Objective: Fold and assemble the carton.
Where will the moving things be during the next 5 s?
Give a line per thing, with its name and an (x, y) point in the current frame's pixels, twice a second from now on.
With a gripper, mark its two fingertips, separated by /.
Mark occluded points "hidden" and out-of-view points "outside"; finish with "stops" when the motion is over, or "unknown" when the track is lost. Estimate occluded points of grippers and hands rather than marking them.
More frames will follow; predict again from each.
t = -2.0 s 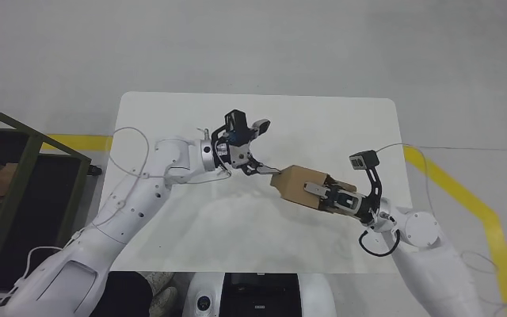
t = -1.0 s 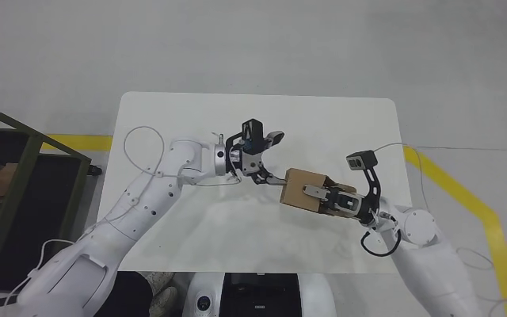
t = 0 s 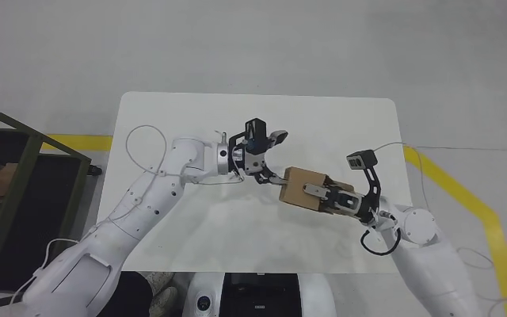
brown cardboard carton: (311, 191) (311, 185) (291, 182) (276, 180) (273, 181) (273, 181) (274, 181) (274, 181) (274, 181) (274, 181) (272, 177)
robot's left gripper: (287, 133)/(291, 187) (269, 127)/(275, 181) (254, 143)/(255, 194) (238, 151)/(238, 200) (237, 158)/(235, 206) (244, 154)/(241, 200) (253, 152)/(248, 197) (258, 153)/(252, 197) (261, 152)/(256, 196) stops
robot's right gripper: (303, 187)/(303, 186) (301, 179)/(301, 179) (282, 176)/(282, 176) (265, 175)/(265, 175) (270, 168)/(271, 178) (290, 177)/(288, 181) (298, 188)/(299, 187) (297, 186)/(297, 186) (282, 186)/(282, 186) (285, 195)/(285, 195) (286, 188)/(286, 188)

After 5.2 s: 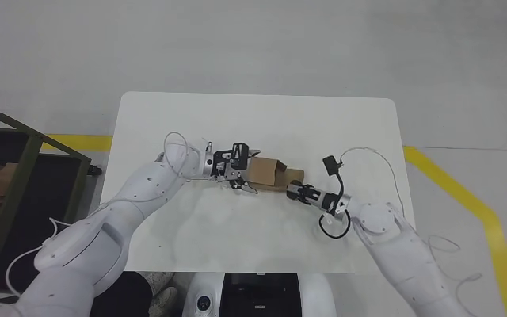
robot's right gripper: (286, 186)/(286, 186) (282, 181)/(282, 181) (291, 188)/(291, 188) (282, 187)/(282, 187) (283, 185)/(283, 185) (280, 192)/(281, 192) (272, 184)/(272, 184) (266, 180)/(266, 180) (267, 177)/(267, 177) (285, 181)/(285, 181) (291, 171)/(291, 171)

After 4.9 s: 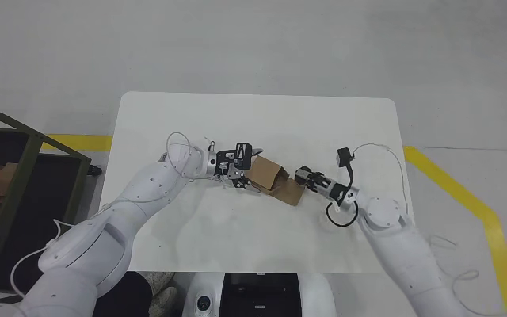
robot's right gripper: (295, 171)/(295, 171) (278, 177)/(278, 177) (269, 174)/(269, 174) (264, 173)/(264, 173) (272, 172)/(272, 172) (294, 180)/(294, 181) (279, 177)/(279, 177) (269, 172)/(269, 172) (264, 172)/(264, 172) (263, 172)/(263, 172) (274, 170)/(274, 170)

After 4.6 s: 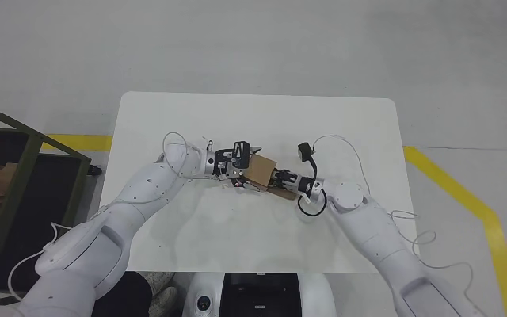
robot's right gripper: (263, 172)/(263, 172) (280, 169)/(280, 169) (300, 180)/(307, 188) (291, 179)/(298, 187) (281, 182)/(288, 192) (282, 180)/(283, 189) (288, 177)/(286, 186) (285, 183)/(292, 188) (281, 181)/(287, 187) (275, 180)/(277, 183) (273, 176)/(273, 179)

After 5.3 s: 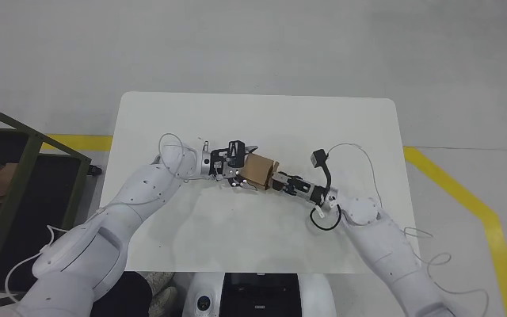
robot's right gripper: (272, 174)/(273, 178) (273, 173)/(274, 177) (273, 173)/(274, 175) (270, 173)/(272, 175) (269, 172)/(271, 173) (265, 170)/(270, 172) (268, 170)/(275, 172) (274, 170)/(276, 171) (272, 170)/(272, 171) (265, 169)/(265, 169) (278, 164)/(288, 170)

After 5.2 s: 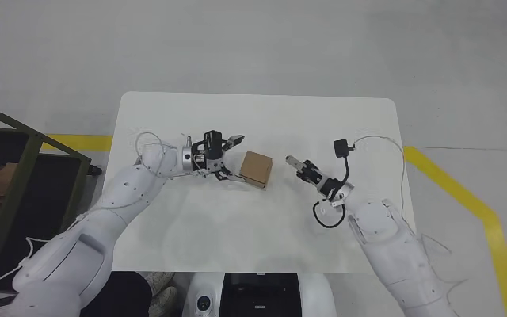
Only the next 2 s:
robot's left gripper: (243, 136)/(245, 183) (206, 100)/(223, 145) (178, 75)/(206, 119) (170, 66)/(200, 110) unknown
robot's right gripper: (287, 158)/(298, 164) (326, 128)/(335, 132) (370, 106)/(384, 112) (375, 101)/(393, 107) unknown

